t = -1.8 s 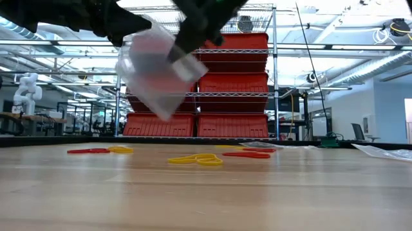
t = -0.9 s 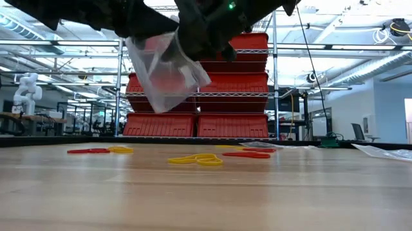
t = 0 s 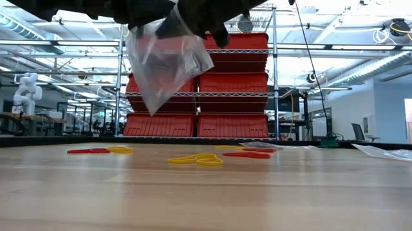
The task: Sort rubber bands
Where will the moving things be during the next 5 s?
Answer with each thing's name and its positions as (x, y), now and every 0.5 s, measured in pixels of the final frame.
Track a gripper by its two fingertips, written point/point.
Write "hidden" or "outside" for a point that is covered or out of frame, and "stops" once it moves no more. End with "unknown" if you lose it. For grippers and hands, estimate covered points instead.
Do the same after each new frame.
clear plastic zip bag: (166, 60) (155, 47) (147, 43) (150, 46) (158, 53) (167, 59) (164, 61) stops
red rubber band: (247, 155) (247, 155) (247, 155) (247, 155) (247, 155) (247, 155) (247, 155) (246, 155) (244, 155) (236, 128) (213, 60)
robot's left gripper: (179, 8)/(179, 8) outside outside outside outside (172, 14)/(172, 14) (153, 15)/(153, 15) stops
robot's right gripper: (157, 35)/(158, 36) (146, 24)/(149, 26) (135, 17)/(149, 36) outside/(161, 19) outside/(192, 15) (224, 14)/(226, 27) (236, 114)/(238, 115) (240, 166)/(242, 159) (239, 171)/(241, 168) (240, 143)/(240, 143) (217, 41)/(217, 41)

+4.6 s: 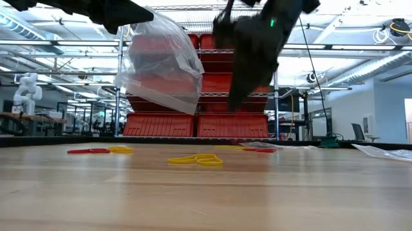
red rubber band: (234, 122) (208, 44) (170, 26) hidden (193, 4) (188, 8) (182, 19) (176, 21) (175, 21) (174, 26) (172, 30)
robot's left gripper: (152, 16)/(152, 16) (152, 14)/(152, 14) (152, 13)/(152, 13) (152, 13)/(152, 13) (152, 13)/(152, 13) (152, 13)/(152, 13) (152, 13)/(152, 13) (152, 12)/(152, 12) (152, 10)/(152, 10) (152, 8)/(152, 8) (151, 6)/(151, 6)
robot's right gripper: (231, 113)/(231, 113) (210, 26)/(210, 26) (176, 9)/(176, 9) (170, 13)/(170, 13) outside outside (183, 5)/(183, 5) (171, 7)/(171, 7) (164, 8)/(164, 8) (172, 26)/(172, 26) (161, 10)/(165, 18)

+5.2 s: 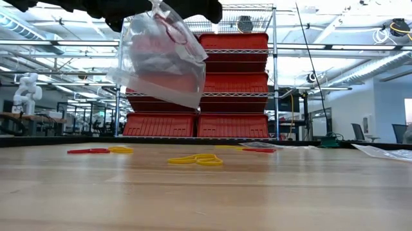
clear plastic zip bag: (162, 55) (164, 57) (160, 59) (157, 61) (156, 62) stops
red rubber band: (171, 30) (173, 34) (170, 38) (166, 41) (165, 42) (165, 43) stops
red rubber band: (259, 150) (259, 150) (259, 150) (259, 150) (259, 150) (259, 150) (260, 150) (260, 150) (270, 151) stops
robot's left gripper: (151, 6)/(151, 6) (152, 6)/(152, 6) (149, 11)/(149, 11) (145, 14)/(145, 14) stops
robot's right gripper: (161, 8)/(166, 20) outside (269, 74)/(266, 76) (268, 140)/(267, 138) (251, 138)/(251, 138) (253, 152)/(253, 152) (256, 154)/(256, 154) (260, 156)/(260, 156) (267, 143)/(266, 143) (290, 143)/(277, 137) (288, 156)/(272, 147)

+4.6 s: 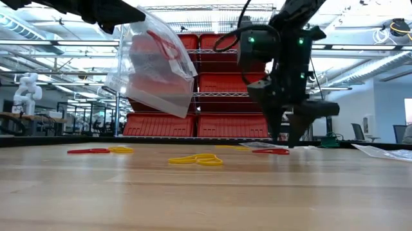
red rubber band: (164, 46) (164, 46) (164, 46) (164, 46) (164, 46) (164, 45) (165, 43) (164, 43) (161, 48) (160, 57) (157, 70)
red rubber band: (271, 151) (268, 151) (266, 150) (262, 150) (261, 149) (256, 117) (199, 32) (162, 23) (156, 36) (156, 43) (154, 57)
robot's left gripper: (144, 16)/(144, 16) (144, 17)/(144, 17) (144, 17)/(144, 17) (144, 17)/(144, 17) (144, 17)/(144, 17) (145, 17)/(145, 17) (144, 13)/(144, 13) (146, 12)/(146, 12) (146, 11)/(146, 11) (146, 12)/(146, 12) (147, 27)/(147, 27)
robot's right gripper: (290, 147)/(275, 140) (282, 155)/(267, 146) (270, 156)/(261, 150) (269, 169)/(267, 166) (266, 169)/(266, 168) (256, 124)/(256, 124) (200, 27)/(200, 27) (155, 38)/(155, 38) (149, 32)/(152, 34) (167, 22)/(171, 28) (220, 28)/(218, 31)

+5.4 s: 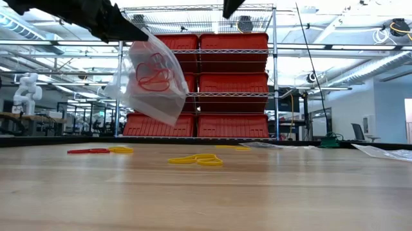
clear plastic zip bag: (149, 78) (151, 71) (153, 70) (146, 61) (131, 60) (126, 60) stops
red rubber band: (154, 81) (154, 77) (156, 83) (152, 80) (138, 81) (134, 80) stops
red rubber band: (151, 67) (152, 58) (154, 63) (149, 64) (135, 68) (131, 71) stops
red rubber band: (89, 151) (89, 151) (89, 151) (89, 151) (89, 151) (89, 151) (89, 151) (89, 151) (88, 150) (89, 148) (92, 139)
robot's left gripper: (147, 37)/(147, 37) (144, 28)/(144, 28) (145, 32)/(145, 32) (136, 23)/(136, 23) (123, 26)/(123, 26) (120, 26)/(120, 26) stops
robot's right gripper: (228, 13)/(226, 17) (196, 47)/(196, 48) (163, 70)/(164, 71) (110, 67)/(115, 72) (98, 64)/(104, 70) (97, 73)/(104, 78) (73, 140)/(82, 138) (94, 148)/(103, 148) (86, 144)/(97, 147) (84, 157)/(91, 158) (86, 148)/(86, 148)

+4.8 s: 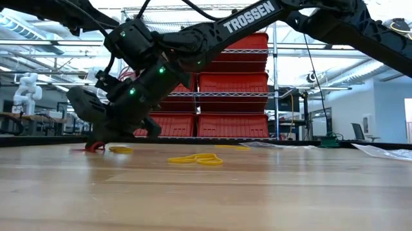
clear plastic zip bag: (125, 61) (127, 61) (131, 58) (134, 55) (134, 55) (133, 56) (133, 56) (133, 56) (134, 53) (133, 51) (131, 50)
red rubber band: (133, 80) (134, 81) (137, 78) (140, 74) (140, 74) (139, 74) (139, 74) (139, 74) (139, 73) (137, 74) (134, 77)
red rubber band: (91, 148) (94, 126) (100, 134) (105, 153) (105, 153) (105, 153) (101, 145) (97, 138) hidden hidden (141, 22)
robot's left gripper: (119, 27)/(119, 27) (119, 28)/(119, 28) (121, 22)/(121, 22) (121, 18)/(121, 18) (121, 18)/(121, 18) (121, 20)/(121, 20) (121, 20)/(121, 20) (121, 21)/(121, 21) (121, 18)/(121, 18) (123, 13)/(123, 13) (125, 9)/(125, 9)
robot's right gripper: (87, 158)/(87, 158) (80, 101)/(80, 101) (112, 15)/(112, 15) (146, 16)/(146, 16) (117, 118)/(117, 117) (85, 154)/(89, 146) (98, 166)/(103, 164) (97, 164)/(97, 164) (99, 22)/(99, 22) outside (132, 15)/(132, 15)

